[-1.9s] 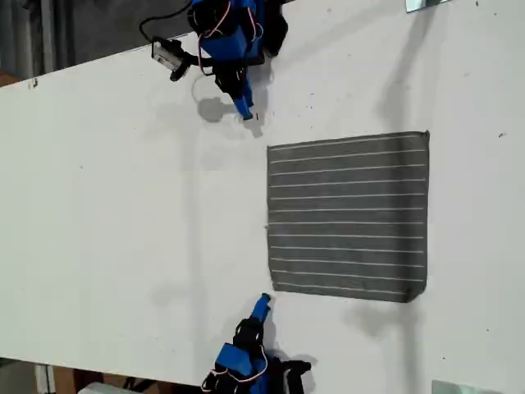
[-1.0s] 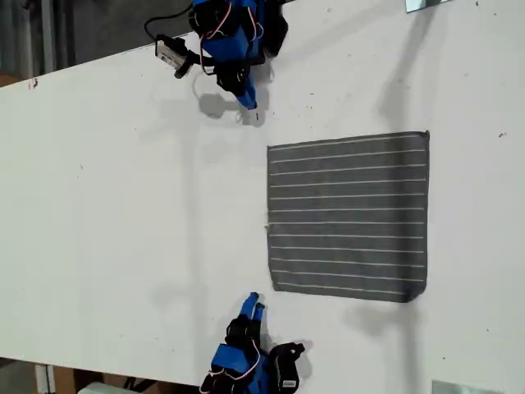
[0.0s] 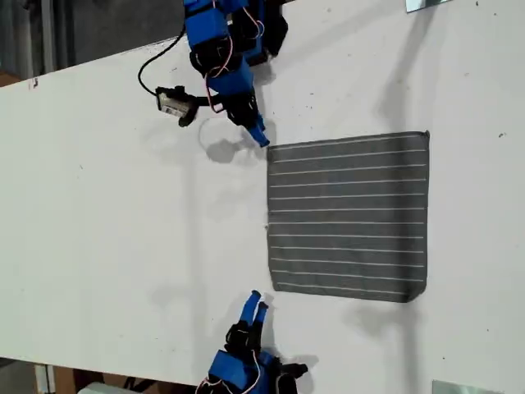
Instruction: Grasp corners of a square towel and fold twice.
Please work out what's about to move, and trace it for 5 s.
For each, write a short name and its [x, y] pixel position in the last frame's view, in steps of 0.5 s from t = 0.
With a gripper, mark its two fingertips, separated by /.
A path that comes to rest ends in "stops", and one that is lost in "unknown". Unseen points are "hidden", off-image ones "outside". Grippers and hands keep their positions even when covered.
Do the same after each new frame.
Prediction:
grey striped towel: [349, 216] [349, 216] [349, 216] [349, 216] [349, 217] [349, 218] [351, 218] [359, 219] [364, 219] stops
robot's left gripper: [265, 302]/[262, 295] [278, 303]/[278, 291] [306, 306]/[309, 294] [337, 311]/[343, 299] [369, 306]/[376, 294] [376, 309]/[384, 297] [385, 308]/[392, 296] [396, 304]/[406, 292] [389, 320]/[400, 308] [412, 321]/[424, 311] [433, 311]/[446, 302]
robot's right gripper: [259, 137]/[259, 126] [280, 142]/[275, 126] [332, 131]/[324, 114] [384, 124]/[373, 108] [404, 129]/[393, 114] [423, 139]/[411, 126] [423, 139]/[421, 137] [425, 140]/[413, 129] [424, 139]/[410, 127] stops

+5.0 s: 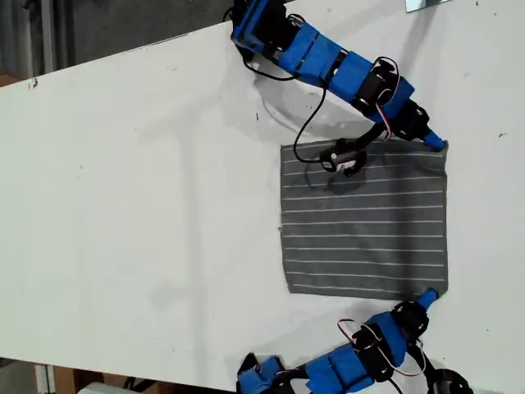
grey striped towel: [364, 219] [364, 219] [364, 219] [364, 219] [361, 217] [359, 216] [359, 216] [351, 216] stops
robot's left gripper: [433, 311]/[446, 302] [443, 313]/[454, 303] [439, 301]/[450, 293] [409, 289]/[411, 287] [397, 287]/[398, 286] [396, 288]/[396, 288] [397, 287]/[397, 287] stops
robot's right gripper: [421, 139]/[407, 127] [421, 138]/[407, 127] [423, 139]/[409, 128] [428, 140]/[415, 130] [430, 141]/[430, 141] [428, 139]/[412, 130] [442, 144]/[422, 134] [418, 132]/[397, 120] [399, 121]/[380, 107] [406, 124]/[385, 112] [438, 138]/[416, 131]

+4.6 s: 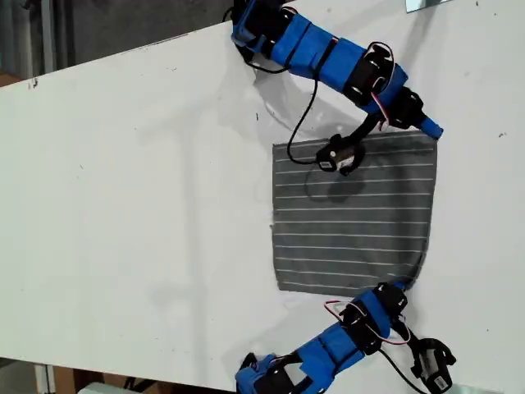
grey striped towel: [353, 214] [350, 215] [347, 215] [344, 215] [340, 216] [341, 216] [341, 215] [342, 215] [342, 213] [342, 211] [341, 209]
robot's left gripper: [400, 285]/[400, 284] [400, 284]/[400, 284] [400, 284]/[401, 284] [400, 284]/[400, 284] [401, 284]/[401, 283] [401, 284]/[401, 283] [402, 283]/[402, 283] [402, 283]/[402, 283] [402, 283]/[402, 283] [398, 291]/[399, 291] [377, 285]/[377, 285]
robot's right gripper: [413, 127]/[392, 116] [444, 141]/[421, 135] [427, 157]/[406, 149] [394, 150]/[375, 139] [384, 132]/[364, 120] [391, 131]/[371, 118] [392, 129]/[375, 116] [400, 142]/[399, 141] [391, 137]/[391, 137] [393, 132]/[393, 132] [366, 137]/[366, 137]

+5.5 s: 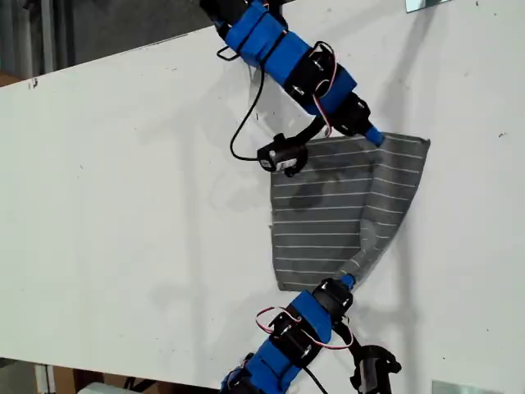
robot's left gripper: [352, 280]/[352, 280] [359, 275]/[359, 275] [365, 275]/[365, 275] [367, 275]/[367, 274] [368, 273]/[368, 273] [369, 273]/[369, 272] [369, 273]/[369, 272] [369, 272]/[370, 272] [370, 271]/[370, 271] stops
robot's right gripper: [362, 136]/[351, 127] [418, 133]/[400, 124] [421, 155]/[405, 146] [401, 151]/[401, 151] [387, 131]/[375, 117] [402, 152]/[388, 142] [426, 170]/[411, 163] [424, 157]/[412, 147] [400, 150]/[388, 139] [391, 143]/[376, 132] [386, 120]/[373, 108]

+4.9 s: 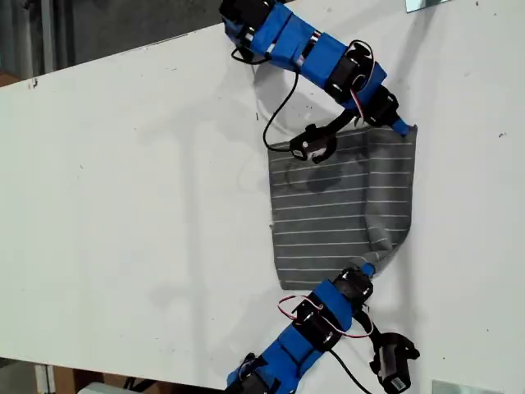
robot's right gripper: [389, 124]/[375, 112] [403, 120]/[390, 109] [415, 130]/[402, 120] [409, 134]/[405, 130] [397, 146]/[390, 138] [389, 142]/[389, 142] [379, 125]/[365, 109] [380, 127]/[366, 112] [382, 128]/[369, 114] [397, 139]/[396, 139] [379, 132]/[379, 132]

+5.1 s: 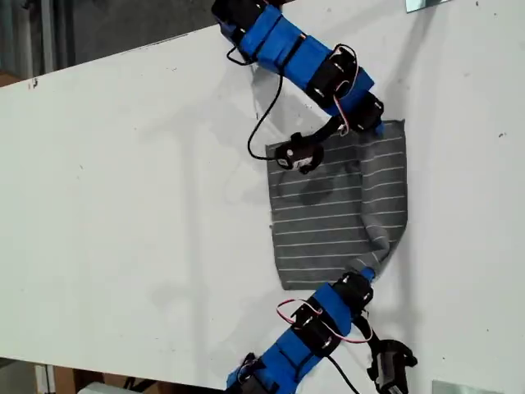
grey striped towel: [337, 204] [323, 208] [307, 213] [299, 214] stops
robot's left gripper: [373, 274]/[373, 274] [351, 281]/[352, 281] [310, 278]/[310, 278] [283, 285]/[284, 285] [294, 285]/[294, 285] [298, 282]/[298, 282] [302, 277]/[305, 267] [300, 281]/[305, 263] [299, 286]/[302, 269] [303, 289]/[306, 273] [297, 307]/[295, 290]
robot's right gripper: [377, 134]/[377, 133] [343, 143]/[343, 143] [296, 151]/[296, 151] [269, 154]/[269, 154] [284, 139]/[284, 139] [290, 143]/[290, 143] [291, 141]/[286, 124] [276, 128]/[271, 104] [288, 124]/[283, 101] [296, 141]/[293, 120] [298, 150]/[294, 129]

